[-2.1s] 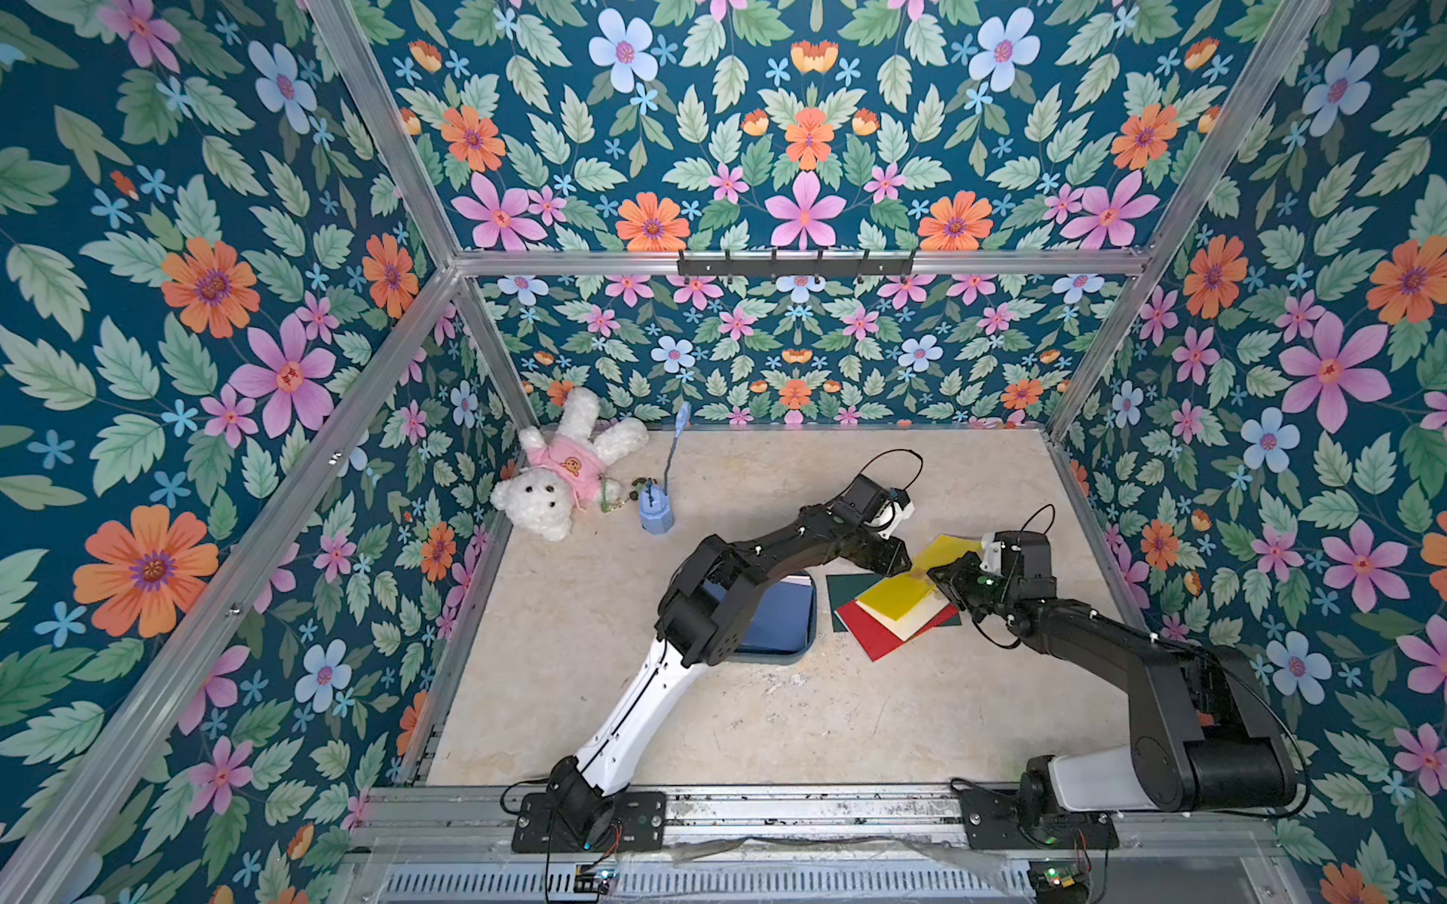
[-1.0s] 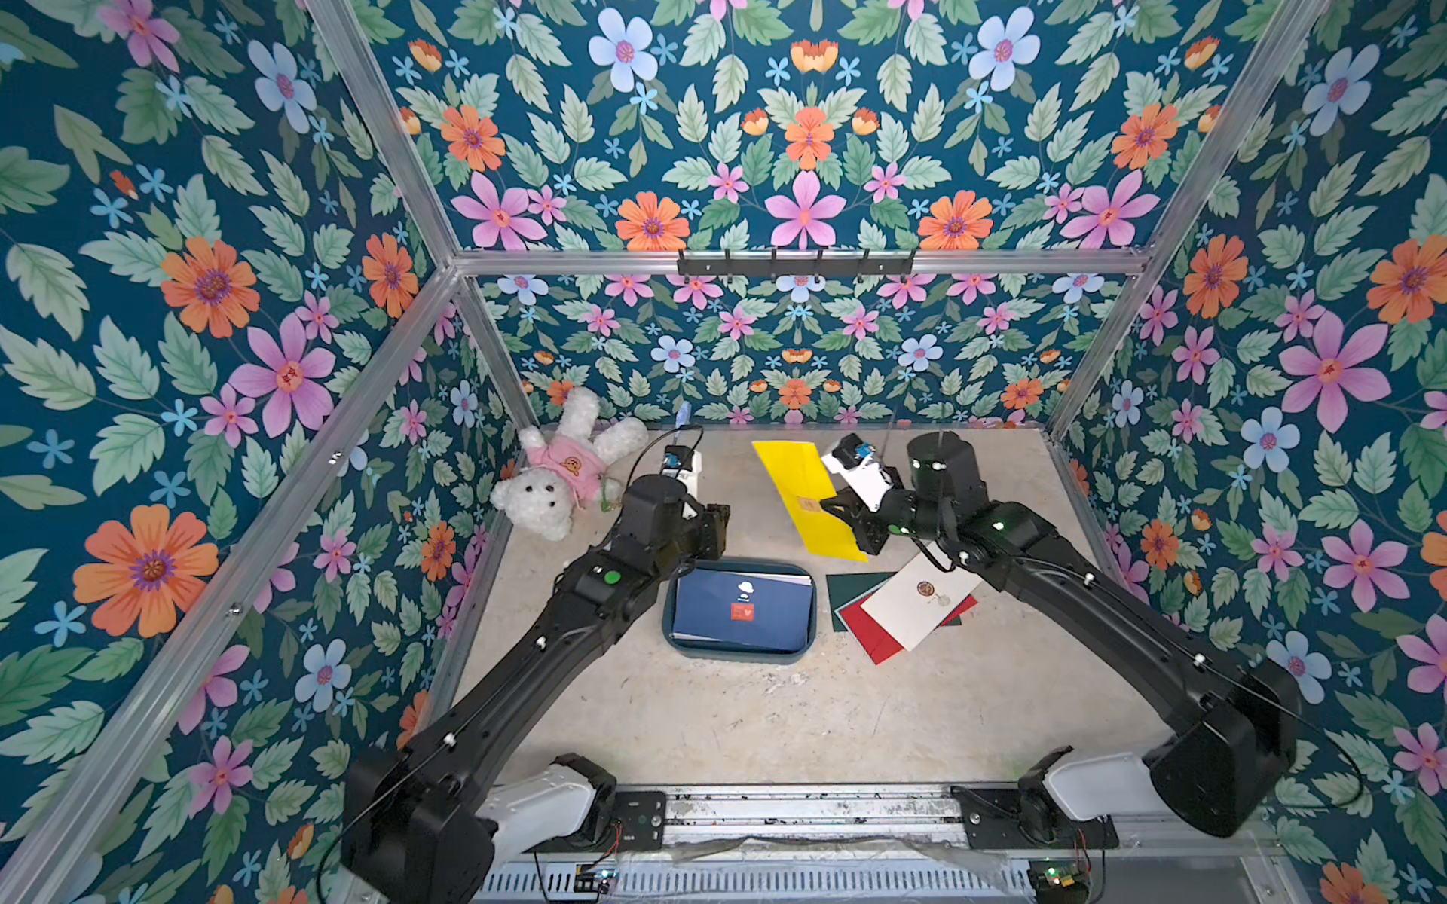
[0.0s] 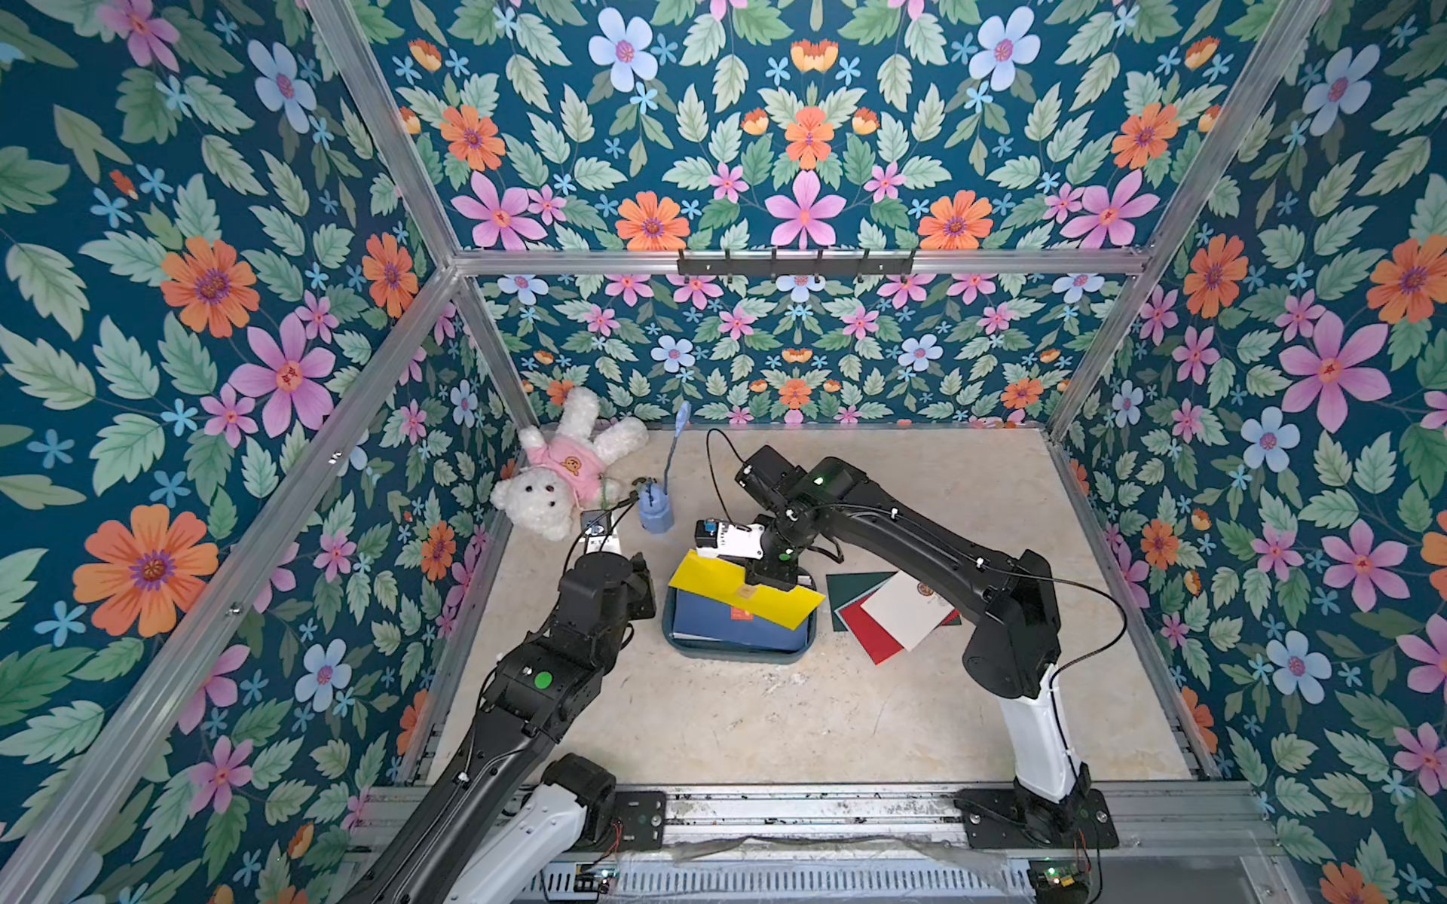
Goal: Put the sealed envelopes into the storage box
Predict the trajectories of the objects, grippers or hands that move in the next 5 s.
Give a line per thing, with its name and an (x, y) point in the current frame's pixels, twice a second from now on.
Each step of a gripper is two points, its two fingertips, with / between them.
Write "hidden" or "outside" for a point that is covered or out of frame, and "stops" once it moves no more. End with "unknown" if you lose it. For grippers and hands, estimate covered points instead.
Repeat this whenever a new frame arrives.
robot's left gripper: (612, 560)/(641, 557) (614, 561)/(643, 558) (617, 561)/(645, 559) (618, 562)/(647, 560) (620, 562)/(650, 561) (626, 561)/(657, 560) (751, 526)/(772, 528) (880, 535)/(893, 539) (894, 559)/(903, 562) (900, 571)/(909, 574) (903, 569)/(911, 572)
robot's right gripper: (745, 583)/(745, 582) (742, 604)/(742, 601) (746, 623)/(746, 622) (748, 613)/(748, 612) (752, 621)/(750, 602) (769, 579)/(773, 562) (912, 554)/(928, 555) (954, 576)/(967, 587) (949, 578)/(959, 590) (950, 597)/(962, 609) (945, 591)/(956, 602)

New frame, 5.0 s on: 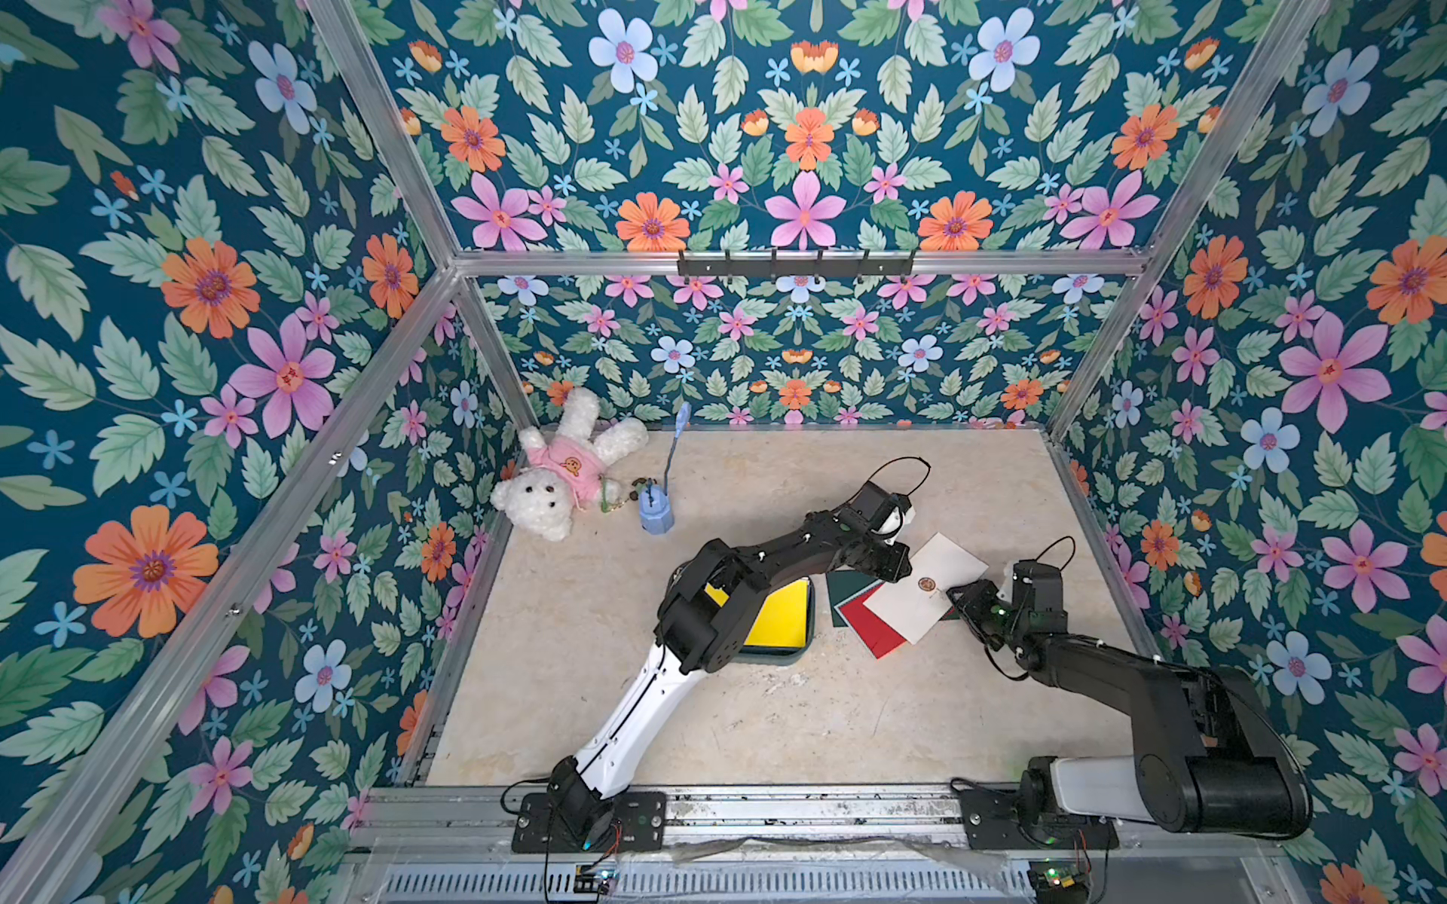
white envelope: (927, 588) (929, 591) (930, 591) (931, 588) (932, 585) (919, 537) (855, 514) (758, 539) (742, 583) (740, 606) (738, 612)
robot's left gripper: (903, 569)/(911, 572) (908, 573)/(916, 576) (907, 573)/(915, 576) (908, 573)/(915, 576) (908, 573)/(916, 576) (903, 557)/(918, 562) (762, 492)/(788, 495) (620, 538)/(665, 535) (584, 565)/(632, 557) (588, 566)/(636, 558) (597, 566)/(645, 560)
robot's right gripper: (945, 591)/(956, 602) (937, 572)/(945, 581) (951, 598)/(962, 609) (949, 593)/(960, 604) (941, 578)/(947, 586) (943, 568)/(943, 569) (875, 504)/(876, 503) (767, 540)/(767, 539) (744, 580)/(744, 579) (747, 606)/(746, 596) (751, 577)/(752, 559)

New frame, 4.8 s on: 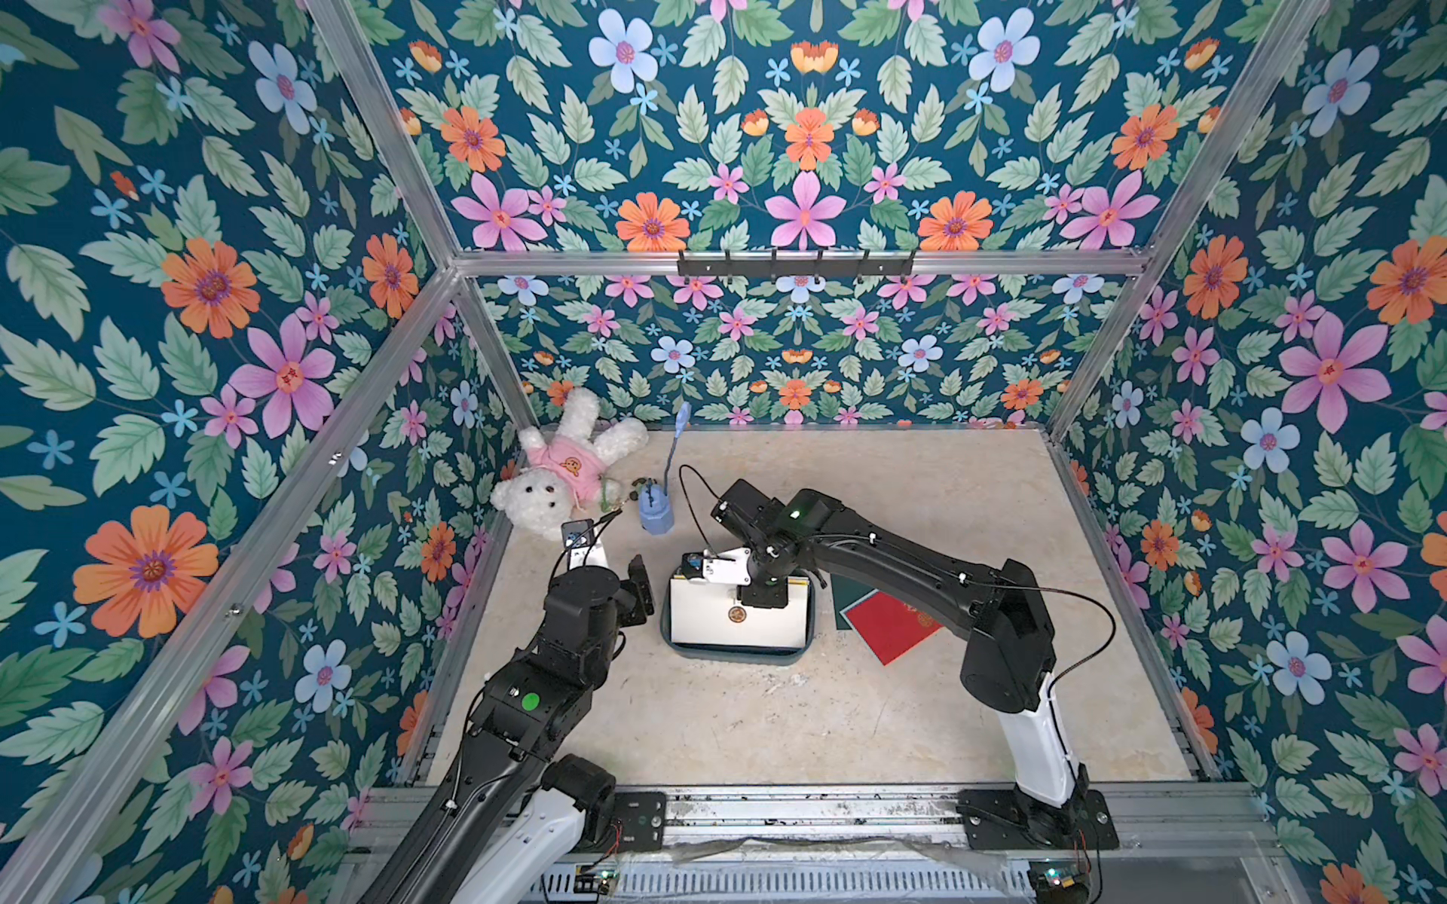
red envelope: (911, 608) (911, 608) (911, 608) (911, 608) (911, 608) (910, 603) (909, 595) (908, 588) (910, 588) (919, 570) (931, 529)
robot's left gripper: (591, 566)/(640, 559) (647, 551)/(678, 549) (822, 533)/(838, 537) (881, 554)/(892, 557) (888, 573)/(899, 576) (891, 575)/(901, 579) (891, 574)/(901, 578) (891, 573)/(900, 577) (891, 574)/(901, 577) (893, 577)/(905, 581) (869, 500)/(891, 508)
robot's right gripper: (745, 600)/(743, 582) (801, 556)/(810, 541) (933, 579)/(948, 585) (945, 608)/(960, 618) (936, 612)/(950, 624) (932, 609)/(946, 621) (929, 593)/(941, 605) (925, 579)/(933, 592) (917, 562)/(922, 576) (918, 587)/(920, 591) (937, 527)/(938, 527)

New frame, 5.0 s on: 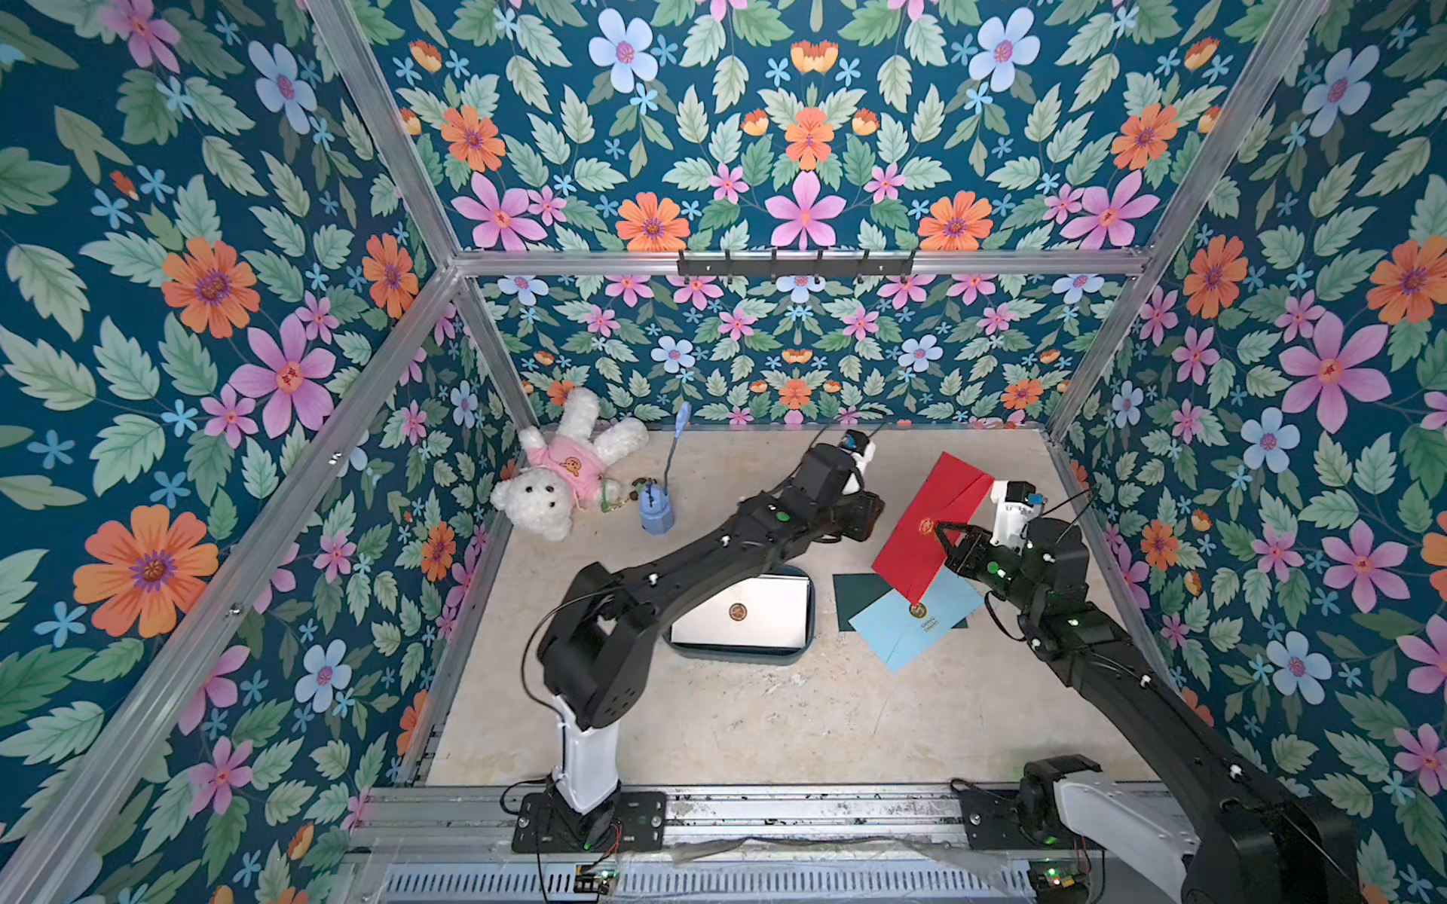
red envelope: (932, 527) (821, 513) (755, 552) (749, 592) (749, 615) stops
robot's left gripper: (859, 497)/(882, 505) (687, 521)/(715, 522) (631, 553)/(662, 552) (632, 557)/(663, 556) (634, 560)/(664, 559) (637, 560)/(667, 560) (639, 561)/(670, 561) (639, 561)/(671, 561) (688, 544)/(712, 545) (840, 533)/(856, 538) (894, 569)/(905, 573)
robot's right gripper: (937, 523)/(938, 523) (825, 512)/(826, 511) (753, 556)/(753, 555) (746, 588)/(745, 587) (746, 615)/(744, 601) (745, 612)/(745, 611) (749, 621)/(749, 619) (749, 599)/(749, 579) (810, 538)/(823, 524) (953, 580)/(970, 587) (971, 596)/(986, 611)

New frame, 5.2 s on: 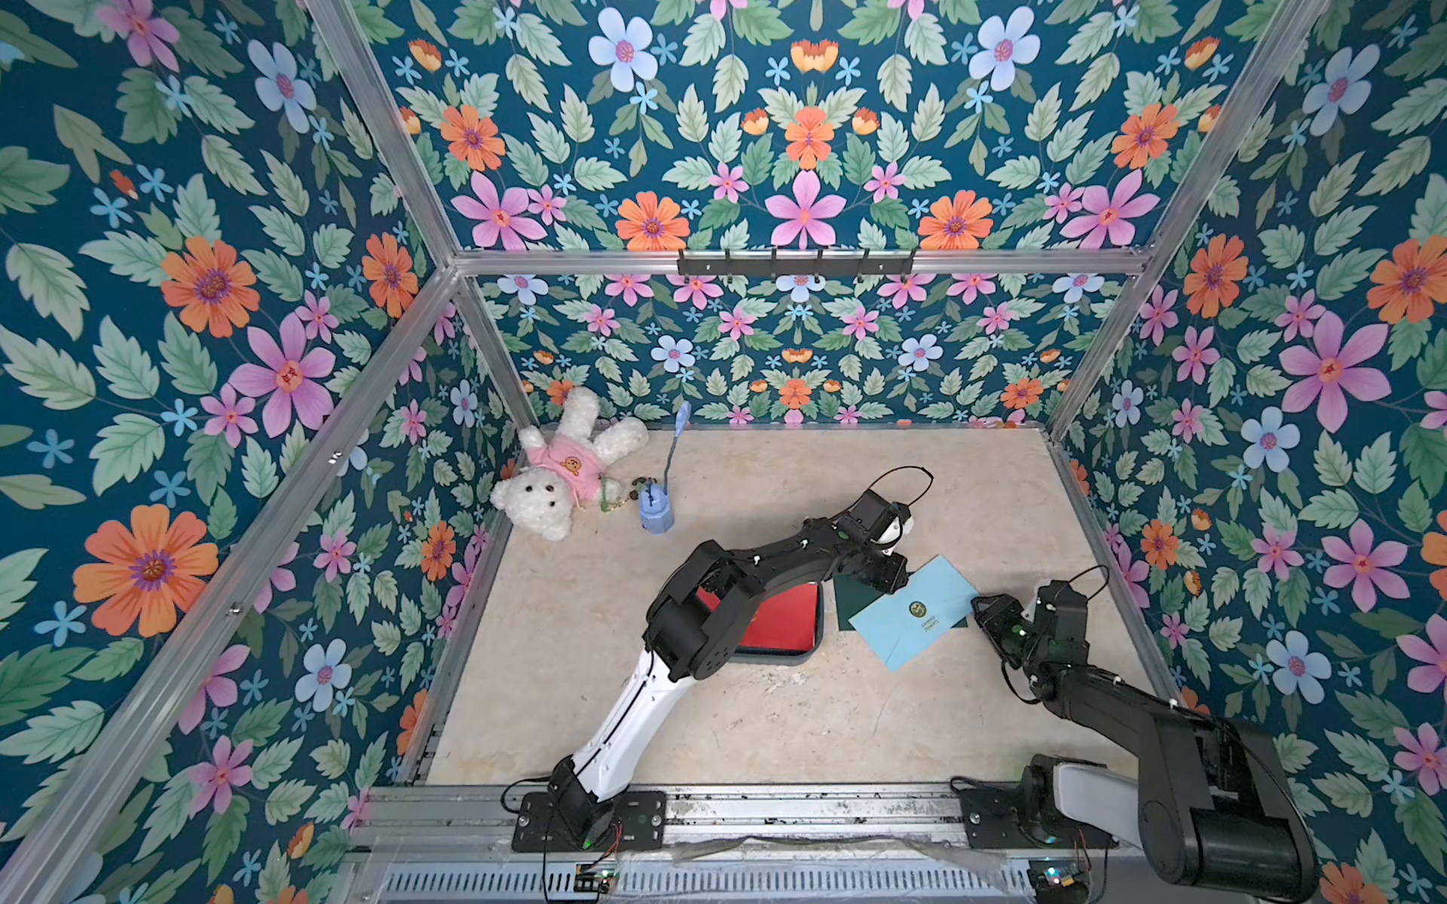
light blue envelope: (918, 612) (918, 612) (918, 612) (917, 612) (914, 612) (910, 603) (912, 601) (915, 604) (916, 606) (914, 604) (913, 573)
robot's right gripper: (971, 600)/(985, 616) (961, 595)/(972, 610) (962, 571)/(972, 584) (974, 595)/(988, 610) (960, 587)/(970, 602) (948, 583)/(955, 596) (940, 575)/(948, 586) (947, 579)/(957, 589) (948, 581)/(960, 590) (930, 584)/(938, 594) (937, 574)/(938, 574)

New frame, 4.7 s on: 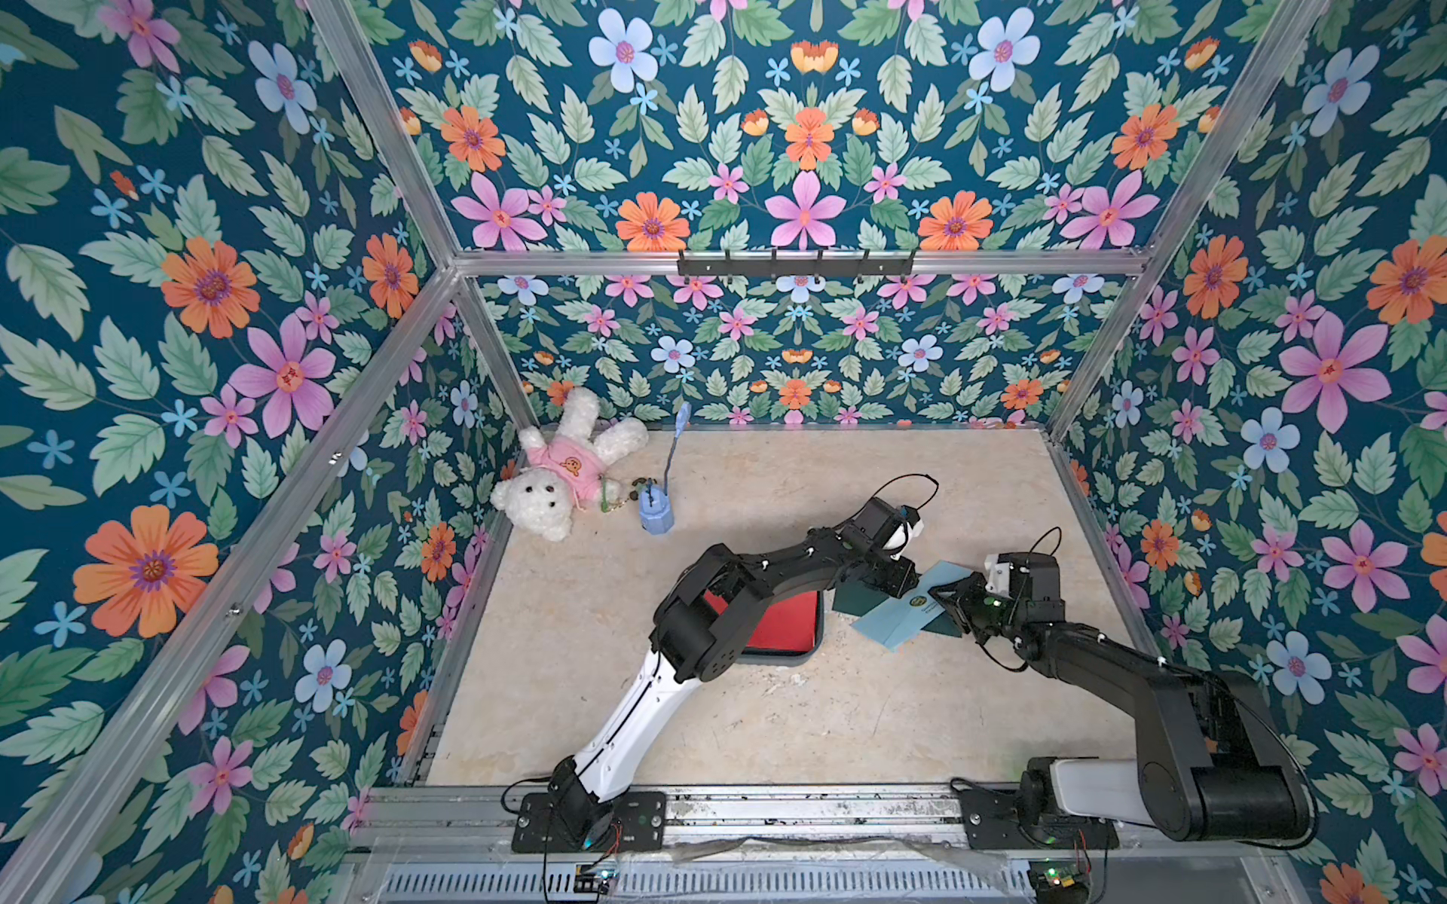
light blue envelope: (913, 603) (912, 553) (876, 528) (785, 556) (751, 592) (751, 621) (746, 624) (744, 626) (746, 612) stops
robot's left gripper: (905, 581)/(915, 585) (897, 538)/(917, 547) (743, 518)/(769, 524) (634, 565)/(674, 565) (609, 574)/(654, 572) (610, 574)/(655, 572) (611, 574)/(656, 572) (614, 575)/(659, 573) (624, 573)/(669, 572) (754, 526)/(777, 531) (850, 537)/(867, 543)
robot's right gripper: (928, 590)/(932, 595) (953, 548)/(954, 549) (876, 505)/(877, 505) (772, 555)/(772, 553) (736, 587)/(736, 585) (741, 618)/(739, 608) (743, 622)/(743, 620) (743, 624)/(742, 620) (755, 569)/(757, 552) (891, 543)/(907, 541) (920, 613)/(935, 619)

